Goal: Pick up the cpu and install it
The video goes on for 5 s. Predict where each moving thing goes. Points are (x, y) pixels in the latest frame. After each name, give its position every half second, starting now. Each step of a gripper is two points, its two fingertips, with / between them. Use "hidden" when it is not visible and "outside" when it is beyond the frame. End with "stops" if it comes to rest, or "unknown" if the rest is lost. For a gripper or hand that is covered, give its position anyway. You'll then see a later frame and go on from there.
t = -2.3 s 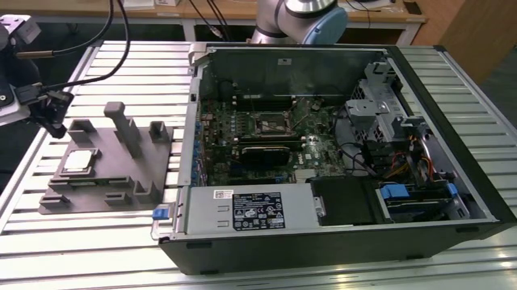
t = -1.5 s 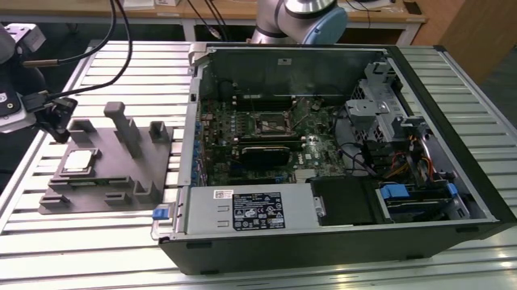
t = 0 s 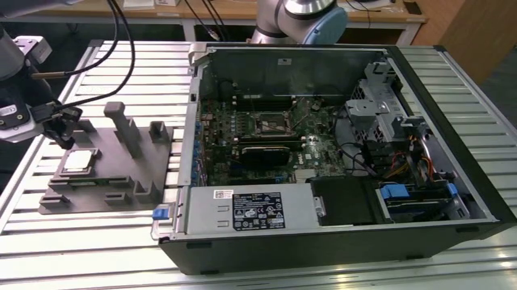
gripper: (78, 152)/(77, 152) (79, 154)/(78, 154) (79, 156)/(79, 156) (81, 159)/(80, 159) (82, 162)/(81, 162) (83, 163)/(83, 163) (84, 164)/(84, 164) (84, 165)/(84, 165) (84, 165)/(84, 165) (88, 165)/(80, 165) (92, 165)/(76, 165)

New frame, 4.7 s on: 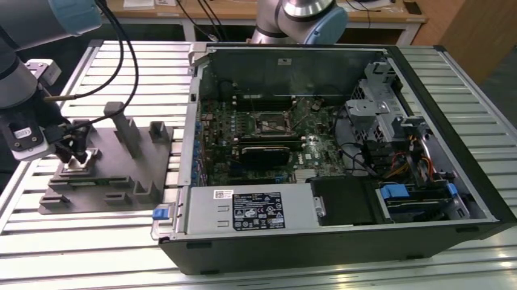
gripper: (90, 165)/(79, 165) (95, 164)/(73, 164) (98, 164)/(68, 163) (98, 164)/(69, 164) (99, 165)/(69, 165) (100, 166)/(70, 166) stops

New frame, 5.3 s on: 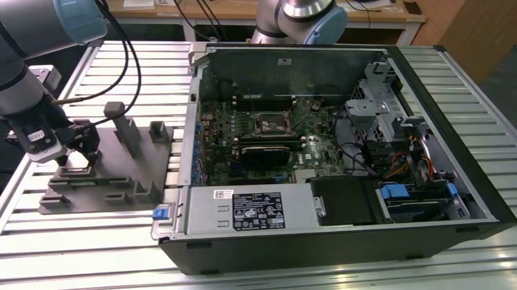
silver square cpu: (78, 160) (78, 160) (78, 160) (78, 160) (77, 159) (76, 158) (75, 156) (74, 155) (72, 152) (69, 149) (67, 147)
gripper: (100, 165)/(74, 167) (100, 165)/(74, 167) (100, 165)/(74, 167) (98, 165)/(76, 167) (98, 165)/(76, 167) (97, 165)/(75, 166) (96, 163)/(74, 165) (94, 161)/(72, 163) (93, 159)/(70, 161) (91, 157)/(68, 158) (89, 154)/(65, 156)

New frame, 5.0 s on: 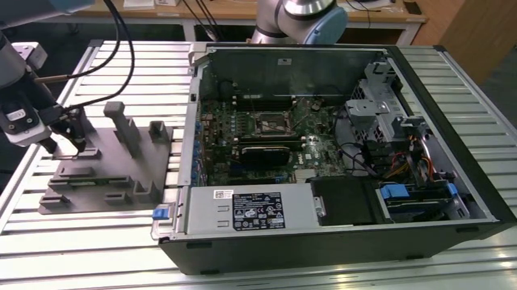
silver square cpu: (67, 147) (64, 144) (61, 140) (58, 137) (55, 133) (52, 130) (50, 127) (47, 124) (45, 121) (42, 118) (39, 115)
gripper: (89, 154)/(65, 156) (86, 151)/(63, 153) (84, 148)/(60, 150) (81, 145)/(57, 146) (79, 141)/(54, 143) (76, 138)/(50, 139) (74, 135)/(48, 136) (72, 132)/(45, 134) (70, 129)/(43, 131) (68, 127)/(41, 129) (65, 124)/(38, 126)

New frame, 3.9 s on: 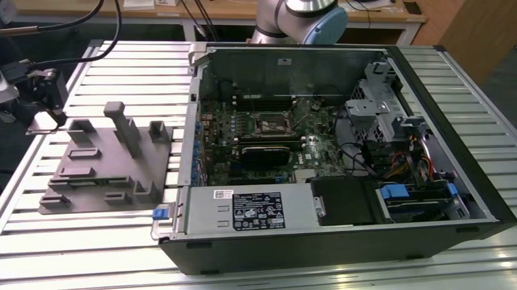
silver square cpu: (45, 122) (43, 119) (40, 116) (37, 113) (34, 110) (31, 106) (27, 102) (23, 97) (19, 93) (15, 88) (11, 83)
gripper: (70, 130)/(44, 132) (68, 127)/(41, 129) (66, 125)/(39, 127) (64, 122)/(36, 124) (61, 119)/(34, 121) (59, 116)/(31, 118) (56, 113)/(28, 115) (53, 109)/(24, 110) (50, 104)/(20, 106) (46, 100)/(16, 102) (43, 96)/(12, 98)

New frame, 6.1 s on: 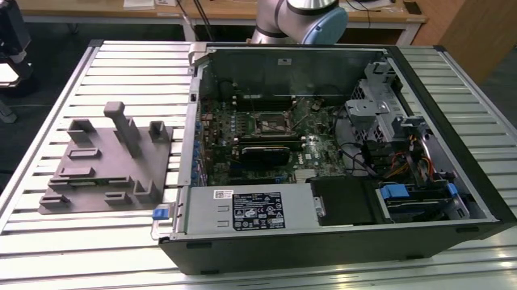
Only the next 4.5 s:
silver square cpu: (2, 73) (2, 71) (2, 68) (1, 65) (3, 63) (11, 63) (21, 63) (31, 63) (42, 63) (51, 63)
gripper: (36, 87)/(4, 89) (31, 81)/outside (29, 78)/outside (29, 78)/outside (36, 78)/(3, 79) (45, 78)/(12, 79) (54, 77)/(21, 79) (63, 77)/(31, 79) (72, 77)/(40, 79) (82, 77)/(50, 79)

